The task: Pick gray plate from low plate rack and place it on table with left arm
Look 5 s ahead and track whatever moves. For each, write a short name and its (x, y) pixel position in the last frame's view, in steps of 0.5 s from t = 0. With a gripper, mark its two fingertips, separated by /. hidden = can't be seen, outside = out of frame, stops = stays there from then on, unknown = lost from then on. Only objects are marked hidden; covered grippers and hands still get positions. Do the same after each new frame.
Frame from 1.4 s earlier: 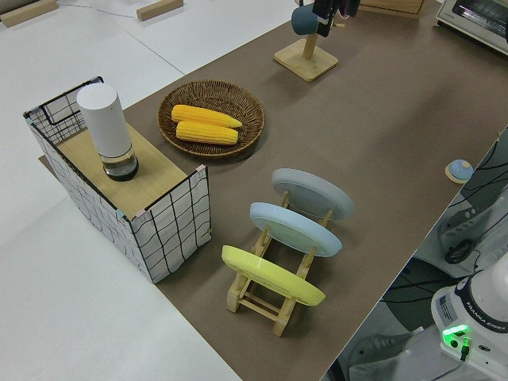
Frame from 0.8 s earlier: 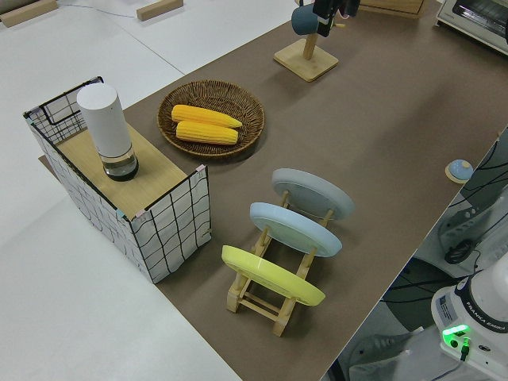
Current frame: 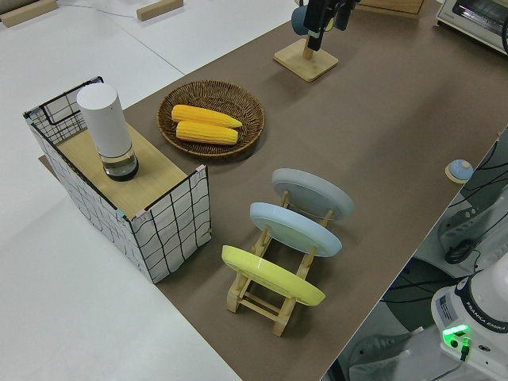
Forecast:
gray plate: (313, 194) (313, 194) (313, 194) (313, 194) (313, 194) (313, 194) (313, 192) (313, 190) (321, 172) (331, 146) (342, 120)
black robot gripper: (313, 49)/(340, 29) (305, 95)/(331, 72) (297, 141)/(323, 114) (291, 180)/(316, 151) (296, 193)/(316, 168) (300, 201)/(315, 179) (301, 196)/(312, 181) (303, 191)/(308, 182) (312, 171)/(316, 164) (325, 144)/(328, 137) (338, 116)/(341, 110)

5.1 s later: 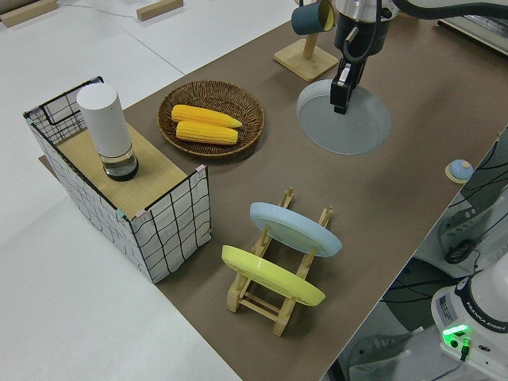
gray plate: (344, 117) (356, 111) (369, 105) (377, 110) (380, 119) (380, 125) (372, 134) (368, 142) (363, 150) (360, 156) (360, 156)
black robot gripper: (340, 113)/(343, 106) (350, 108)/(352, 101) (360, 103)/(361, 96) (366, 108)/(368, 102) (369, 118)/(370, 112) (368, 125)/(370, 120) (363, 137)/(366, 130) (350, 125)/(359, 113) (336, 108)/(351, 92) (327, 88)/(346, 69) (332, 59)/(355, 40)

